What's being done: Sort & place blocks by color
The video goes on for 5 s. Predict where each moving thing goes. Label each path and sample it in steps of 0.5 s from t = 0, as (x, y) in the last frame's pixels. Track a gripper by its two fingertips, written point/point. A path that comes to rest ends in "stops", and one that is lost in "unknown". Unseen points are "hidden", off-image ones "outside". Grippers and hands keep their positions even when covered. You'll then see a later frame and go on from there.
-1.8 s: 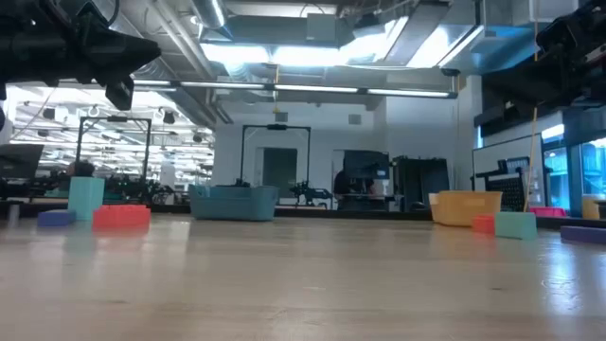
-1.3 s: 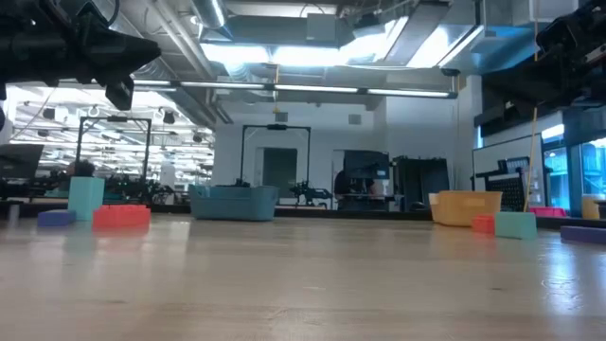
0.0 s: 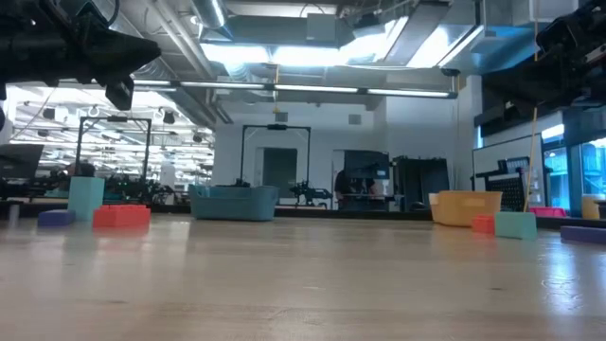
mint green block: (86, 199) (86, 199) (86, 199) (86, 199) (86, 199) (86, 199) (86, 199) (86, 199) (86, 199) (105, 172) (146, 114)
robot's left gripper: (161, 53)/(159, 50) (161, 53)/(159, 50) (161, 53)/(159, 50) (164, 33)/(163, 30) (161, 20)/(160, 15) (107, 92)/(127, 82) (84, 133)/(112, 134) (70, 171)/(102, 172) (61, 191)/(94, 193) (67, 190)/(94, 192) (83, 182)/(99, 182)

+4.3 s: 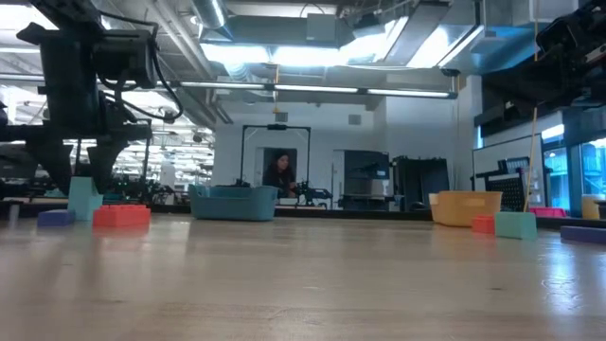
mint green block: (86, 199) (127, 141) (168, 84) (211, 38) (223, 34) (222, 23) (223, 15) (224, 11) hidden hidden (249, 50)
robot's left gripper: (64, 191)/(95, 192) (72, 190)/(90, 191) (143, 119)/(154, 114) (210, 40)/(216, 28) (218, 38)/(222, 24) (218, 25)/(219, 10) (219, 11)/outside (221, 16)/(221, 1) outside outside (242, 70)/(246, 61)
robot's right gripper: (482, 83)/(479, 85) (482, 83)/(479, 84) (482, 83)/(479, 84) (482, 83)/(479, 84) (482, 83)/(479, 84) (482, 83)/(479, 84) (482, 83)/(479, 85) outside outside outside outside/(439, 2)

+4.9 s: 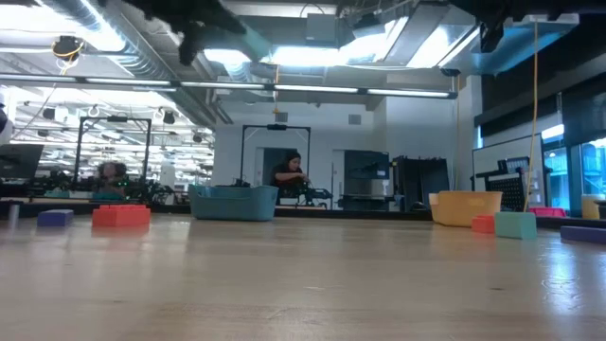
mint green block: (250, 42) (241, 100) (232, 159) (226, 196) (225, 200) stops
robot's left gripper: (243, 52)/(246, 40) (234, 154)/(240, 150) (222, 180)/(233, 181) (218, 188)/(231, 189) (217, 188)/(231, 189) (219, 183)/(235, 183) (243, 94)/(256, 86) (232, 19)/outside (218, 3)/outside stops
robot's right gripper: outside (438, 5)/(437, 8) (438, 5)/(437, 7) (438, 5)/(437, 7) (438, 5)/(437, 7) (438, 4)/(437, 7) outside outside (437, 22)/(436, 29) (495, 122)/(508, 131) (502, 190)/(520, 190)

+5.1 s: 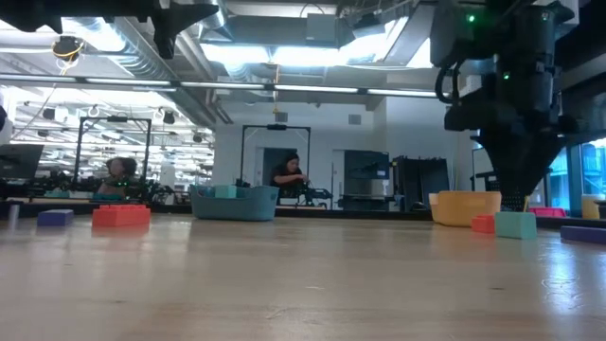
mint green block: (515, 225) (515, 225) (515, 225) (521, 222) (508, 172) (449, 109) (423, 81) (423, 80) (393, 53) (346, 20) (317, 12)
robot's left gripper: (219, 7)/outside (219, 7)/outside (219, 7)/outside (219, 8)/outside (219, 9)/outside (219, 9)/outside (219, 9)/outside (219, 10)/outside (223, 17)/outside (260, 21)/(260, 12) outside
robot's right gripper: (503, 195)/(521, 194) (493, 202)/(524, 198) (497, 232)/(528, 223) (516, 229)/(530, 223) (506, 161)/(516, 164) (419, 85)/(429, 100) (415, 80)/(425, 95) (415, 78)/(425, 94) (400, 62)/(408, 81) (329, 5)/(333, 27) (313, 6)/(316, 27)

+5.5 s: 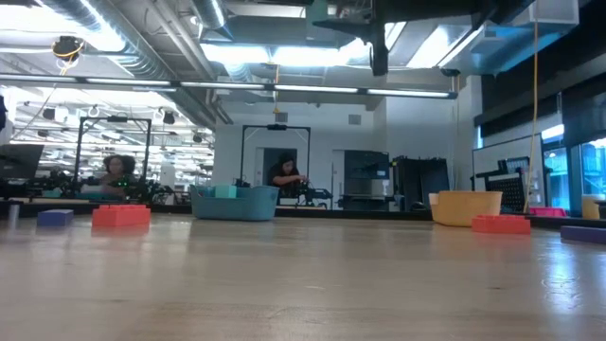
mint green block: (316, 9) (313, 1) (314, 1) (314, 1) (266, 2) (238, 9) (234, 19) (258, 128) (243, 192) (241, 198) (240, 201)
robot's left gripper: (309, 2)/(313, 1) outside outside outside (267, 6)/outside (241, 20)/(238, 5) (241, 29)/(240, 14) (260, 135)/(266, 131) (249, 195)/(257, 194) (242, 205)/(251, 204) (241, 204)/(252, 204)
robot's right gripper: outside/(314, 20) outside/(313, 9) outside/(313, 9) outside/(314, 12) outside/(372, 14) outside/(379, 9) stops

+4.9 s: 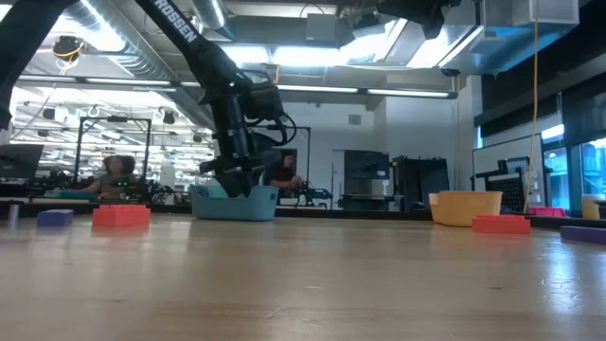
robot's left gripper: (242, 204)/(252, 204) (240, 204)/(253, 204) (260, 165)/(276, 160) (286, 35)/(293, 15) outside outside outside outside outside outside outside
robot's right gripper: outside/(378, 11) outside/(378, 11) outside/(378, 11) outside/(377, 9) outside/(377, 9) outside/(378, 10) (472, 4)/(480, 49) outside outside outside outside

